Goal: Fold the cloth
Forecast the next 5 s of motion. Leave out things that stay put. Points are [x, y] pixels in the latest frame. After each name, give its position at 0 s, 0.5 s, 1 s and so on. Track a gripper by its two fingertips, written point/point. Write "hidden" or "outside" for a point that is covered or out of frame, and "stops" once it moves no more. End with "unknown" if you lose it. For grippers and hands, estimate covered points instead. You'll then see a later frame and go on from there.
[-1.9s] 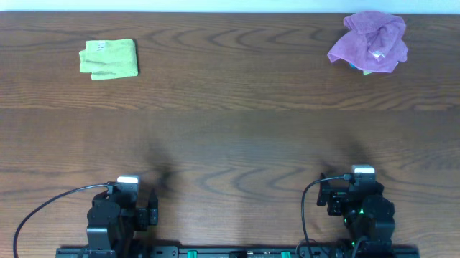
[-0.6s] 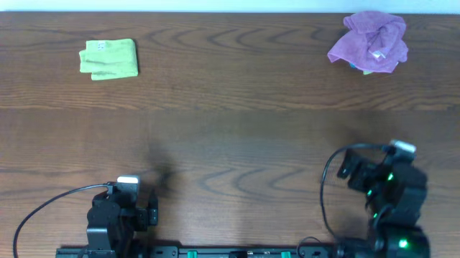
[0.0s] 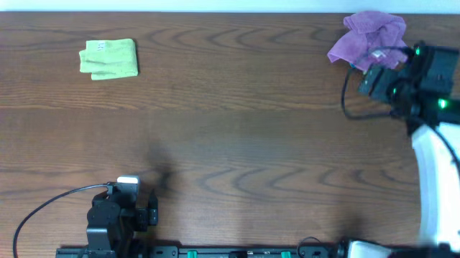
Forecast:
purple cloth: [369, 44] [369, 44] [369, 44] [369, 44] [369, 45] [369, 48] [366, 63] [329, 107] [282, 114] [249, 93] [243, 71]
crumpled purple cloth: [374, 34] [374, 34] [374, 34] [374, 34] [374, 35] [376, 36] [381, 47] [376, 78] [374, 85] stops
robot's right gripper: [366, 74]/[404, 89] [369, 51]/[405, 66] [372, 49]/[402, 66] [368, 48]/[391, 63] [376, 51]/[383, 56] [382, 56]/[382, 56] [373, 64]/[373, 64] [318, 101]/[318, 101] [256, 104]/[256, 104] [236, 37]/[243, 35] [243, 34]/[279, 25]

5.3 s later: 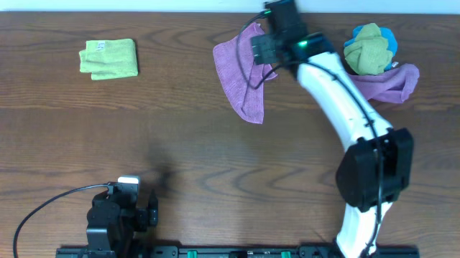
purple cloth: [243, 71] [243, 71] [243, 71] [243, 72] [250, 86] [268, 108] [276, 117] stops
robot's left gripper: [117, 187]/[153, 191] [117, 187]/[153, 191] [117, 187]/[153, 191] [117, 187]/[153, 191] [117, 187]/[153, 191] [117, 187]/[153, 191] [141, 174]/[174, 183] [171, 160]/[197, 162] [203, 129]/[223, 118] [237, 138]/[255, 122] [241, 142]/[258, 124]
robot's right gripper: [261, 46]/[293, 37] [262, 66]/[283, 62] [254, 80]/[269, 77] [251, 78]/[255, 76] [265, 82]/[265, 82] [290, 94]/[290, 94] [296, 107]/[322, 110] [314, 102]/[337, 108] [304, 116]/[324, 121] [292, 146]/[309, 152] [289, 140]/[301, 145]

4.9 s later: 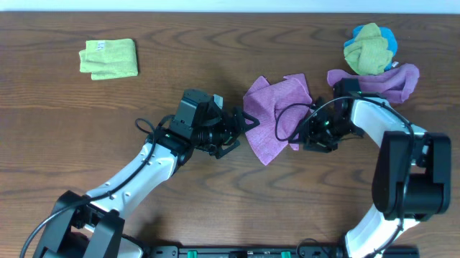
purple cloth: [275, 115] [275, 115] [276, 116] [280, 116] [283, 116] [285, 116] [285, 116] [283, 113] [272, 109] [255, 120] [247, 140]
robot's left gripper: [241, 142]/[259, 124] [241, 142]/[259, 124] [241, 144]/[259, 126] [248, 156]/[267, 138] [257, 166]/[277, 147] [263, 165]/[282, 147] [268, 161]/[278, 152] [262, 146]/[262, 146] [213, 116]/[214, 116] [204, 144]/[205, 144] [193, 160]/[200, 157]
robot's right gripper: [290, 141]/[303, 147] [280, 141]/[287, 144] [291, 148]/[291, 148] [310, 135]/[310, 135] [324, 137]/[324, 137] [322, 137]/[322, 137] [321, 138]/[321, 138] [318, 139]/[318, 139] [303, 131]/[303, 131] [295, 152]/[297, 153] [292, 144]/[311, 148]

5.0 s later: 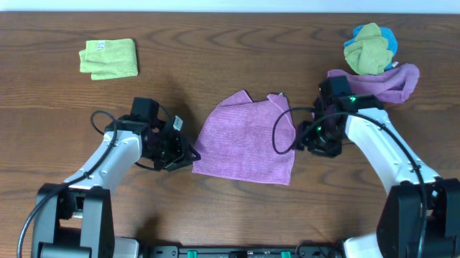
purple cloth: [247, 140] [247, 140] [247, 140] [247, 140] [249, 139] [258, 136] [265, 134] [269, 131] [277, 128] stops
robot's left gripper: [193, 160]/[200, 157] [187, 151]/[209, 142] [189, 140]/[213, 132] [189, 140]/[213, 132] [189, 140]/[213, 132] [190, 140]/[213, 132] [193, 128]/[216, 117] [194, 129]/[216, 117] [196, 114]/[217, 103] [209, 123]/[234, 114] [194, 144]/[216, 128]
robot's right gripper: [293, 146]/[311, 151] [290, 117]/[313, 118] [282, 102]/[303, 100] [270, 111]/[291, 106] [283, 110]/[290, 108] [301, 105]/[301, 105] [308, 110]/[326, 110] [319, 105]/[336, 107] [325, 93]/[346, 98] [303, 112]/[326, 119] [311, 135]/[336, 148]

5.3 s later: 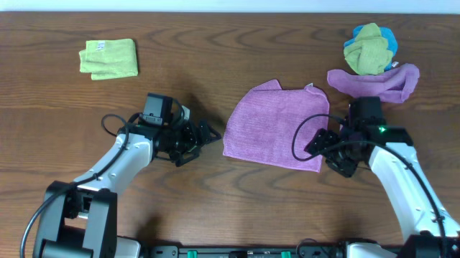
purple cloth: [278, 127] [278, 127] [279, 127] [280, 127] [279, 124] [274, 105] [266, 75] [256, 49] [248, 38] [249, 37] [247, 44]
robot's left gripper: [201, 152]/[221, 137] [218, 149]/[237, 135] [228, 148]/[246, 133] [236, 147]/[241, 144] [240, 143]/[240, 143] [230, 125]/[230, 125] [221, 64]/[222, 64] [204, 33]/[205, 32] [201, 19]/[202, 19] [199, 16]/[200, 16] [203, 26]/[204, 25]
robot's right gripper: [306, 149]/[327, 164] [303, 155]/[323, 170] [306, 150]/[326, 166] [306, 153]/[325, 168] [308, 146]/[317, 153] [304, 117]/[304, 117] [307, 58]/[307, 58] [298, 19]/[298, 19] [297, 16]/[297, 16] [299, 10]/[299, 10] [298, 35]/[298, 35]

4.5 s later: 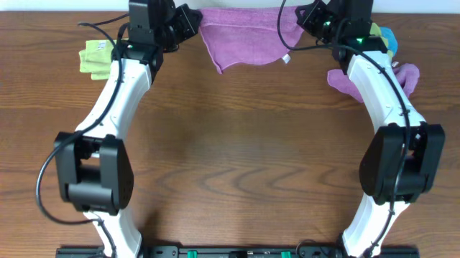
purple cloth: [249, 37] [247, 44] [251, 64] [255, 85] [258, 106] [261, 128] [261, 141] [263, 141] [263, 132] [265, 124] [265, 120]
robot's left gripper: [199, 16]/[200, 16] [203, 26]/[204, 25] [206, 68]/[206, 68] [205, 96]/[206, 96] [206, 103]/[206, 103] [215, 156]/[216, 155] [213, 175]/[214, 175] [220, 178]/[220, 178] [220, 153]/[220, 152] [221, 122]/[221, 122] [220, 108]/[220, 107]
robot's right gripper: [299, 10]/[299, 10] [298, 35]/[298, 35] [302, 70]/[302, 70] [302, 90]/[302, 90] [305, 112]/[305, 112] [305, 155]/[305, 155] [303, 174]/[303, 174] [304, 166]/[304, 166] [304, 141]/[304, 141] [309, 122]/[309, 122] [309, 111]/[309, 111]

